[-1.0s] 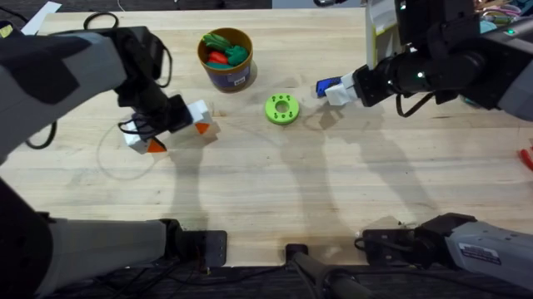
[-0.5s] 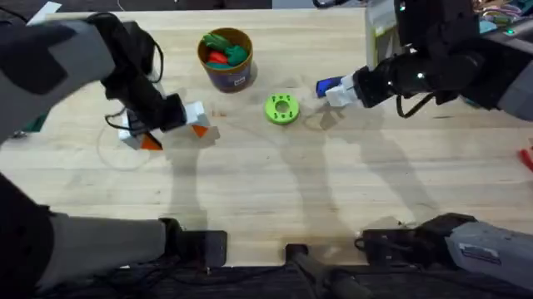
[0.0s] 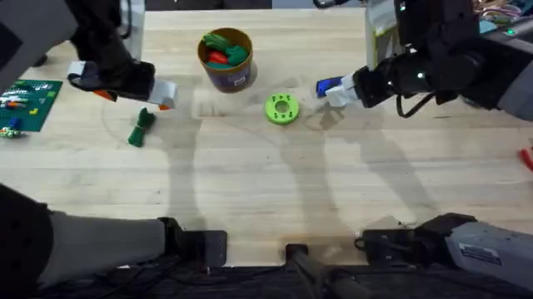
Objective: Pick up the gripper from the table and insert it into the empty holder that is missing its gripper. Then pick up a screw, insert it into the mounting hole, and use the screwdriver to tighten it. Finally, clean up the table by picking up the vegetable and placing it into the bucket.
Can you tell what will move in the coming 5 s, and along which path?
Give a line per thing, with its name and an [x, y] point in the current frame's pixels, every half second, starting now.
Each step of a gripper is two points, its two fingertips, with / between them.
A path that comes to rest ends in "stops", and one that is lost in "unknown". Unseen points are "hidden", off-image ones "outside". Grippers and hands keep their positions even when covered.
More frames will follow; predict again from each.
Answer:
green toy vegetable bundle: [141, 127] [141, 127] [145, 127] [139, 52] [191, 12] [218, 11] [217, 29] [217, 35] stops
left gripper: [114, 100]/[163, 110] [130, 128]/[170, 132] [143, 128]/[152, 130] [135, 51]/[145, 52] outside outside [206, 35]/[238, 38] [202, 22]/[235, 25] [175, 20]/[216, 27] [147, 28]/[196, 38] [139, 31]/[190, 42]

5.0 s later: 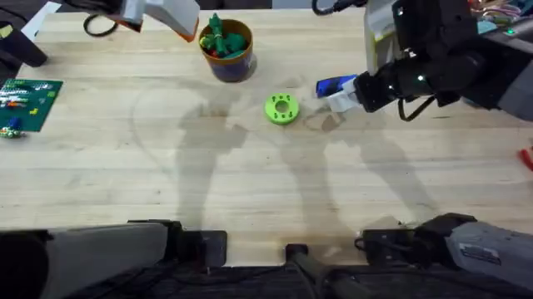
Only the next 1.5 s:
left gripper: [139, 31]/[190, 42] [139, 31]/[190, 42] [150, 55]/[194, 53] [161, 89]/[195, 75]
right gripper: [331, 96]/[374, 80] [331, 96]/[374, 80] [344, 95]/[389, 81] [359, 97]/[405, 84]

